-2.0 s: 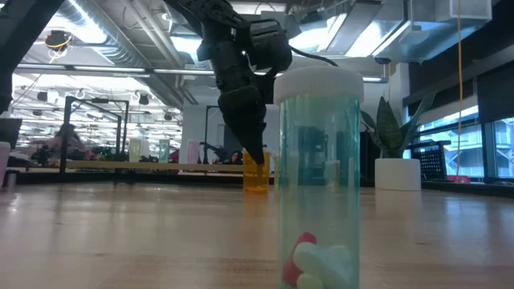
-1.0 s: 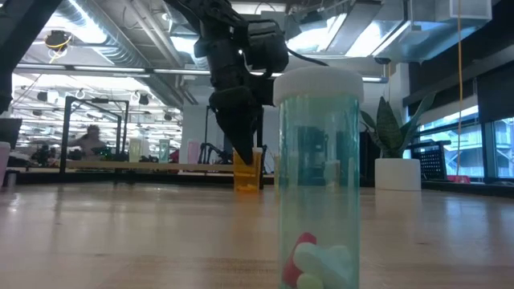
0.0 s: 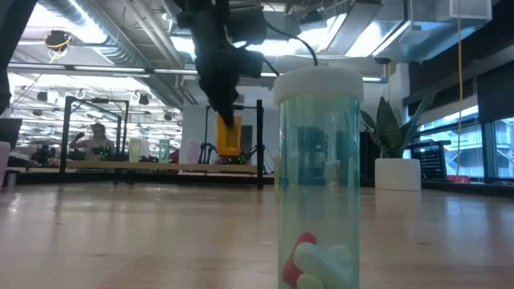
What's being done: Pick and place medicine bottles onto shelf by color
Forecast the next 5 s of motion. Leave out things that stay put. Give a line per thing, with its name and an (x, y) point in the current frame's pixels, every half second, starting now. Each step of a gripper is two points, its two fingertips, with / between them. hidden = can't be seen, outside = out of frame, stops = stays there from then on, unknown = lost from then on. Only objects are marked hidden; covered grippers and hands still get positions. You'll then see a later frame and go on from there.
orange pill bottle: (229, 135) (224, 129) (218, 123) (219, 120) (226, 125) (228, 135) (227, 144) (227, 145) (227, 145) (225, 139) (224, 132)
robot's left gripper: (231, 129)/(230, 125) (217, 117)/(219, 112) (216, 118)/(219, 114) (222, 115)/(226, 113) (226, 123)/(231, 121) (228, 132)/(233, 131) (228, 140)/(233, 138) (228, 140)/(233, 139) (227, 141)/(232, 139) (227, 141)/(231, 140) (224, 128)/(228, 127)

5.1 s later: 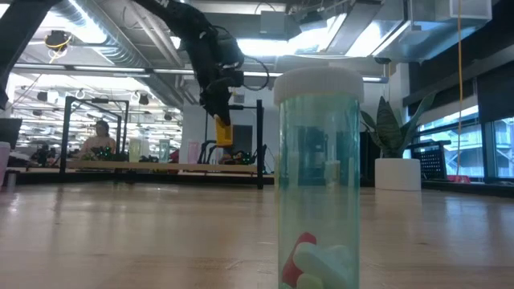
orange pill bottle: (223, 130) (225, 143) (226, 149) stops
robot's left gripper: (225, 125)/(228, 124) (226, 140)/(230, 138) (227, 145)/(231, 144) (228, 147)/(232, 145) (226, 148)/(231, 146) (224, 144)/(230, 141) (225, 122)/(231, 117) (204, 72)/(208, 60) (158, 19)/outside (88, 17)/outside (31, 58)/(28, 32)

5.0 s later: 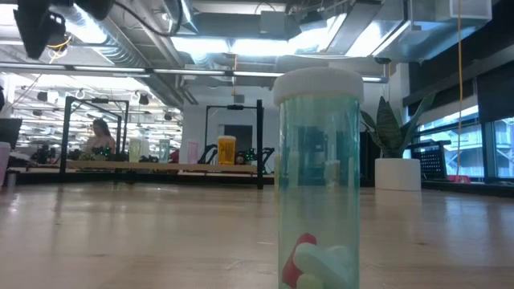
robot's left gripper: (31, 58)/(28, 32) (5, 96)/outside (3, 125)/outside (28, 127)/(25, 113) outside (35, 128)/(7, 119) (15, 139)/outside (25, 143)/outside (26, 143)/outside (13, 141)/outside (4, 142)/outside

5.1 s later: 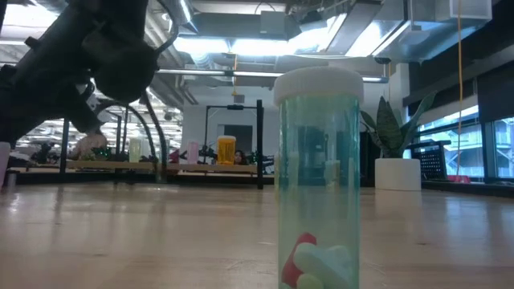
pink pill bottle: (1, 166) (1, 166) (0, 166) (2, 160) (40, 132) (121, 91) (172, 97) (182, 126) (186, 136) (186, 144) (186, 148)
robot's left gripper: outside outside outside outside (40, 119)/(30, 118) (120, 74)/(119, 71) (168, 90)/(169, 88) (177, 120)/(175, 121) (185, 127)/(182, 127) (185, 134)/(182, 135) (183, 137)/(180, 138)

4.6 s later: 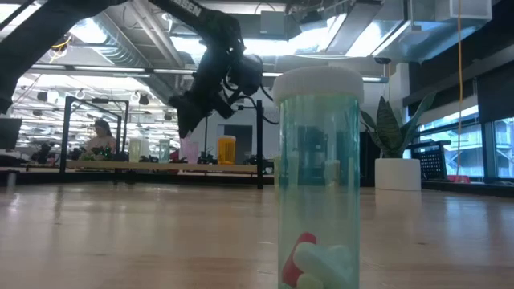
robot's left gripper: (184, 134)/(181, 136) (183, 137)/(180, 138) (184, 137)/(180, 138) (191, 135)/(187, 137) (188, 139)/(183, 141) (191, 140)/(185, 142) (192, 140)/(183, 142) (195, 138)/(184, 142) (202, 120)/(193, 124) (207, 78)/(203, 83) (183, 26)/(179, 17)

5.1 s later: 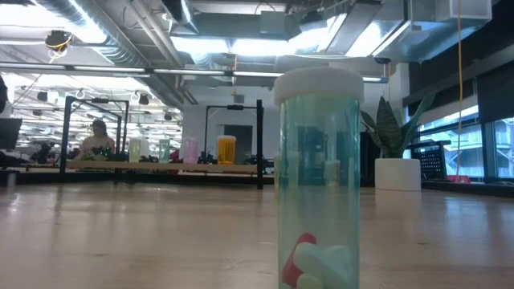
robot's left gripper: (178, 20)/(173, 9) outside outside outside outside outside outside outside outside outside outside
robot's right gripper: outside outside outside (290, 23)/(274, 44) (315, 77)/(301, 97) (305, 142)/(305, 151) (300, 167)/(308, 173) (298, 166)/(306, 172) (290, 176)/(297, 180) (276, 176)/(284, 180) (276, 178)/(282, 181)

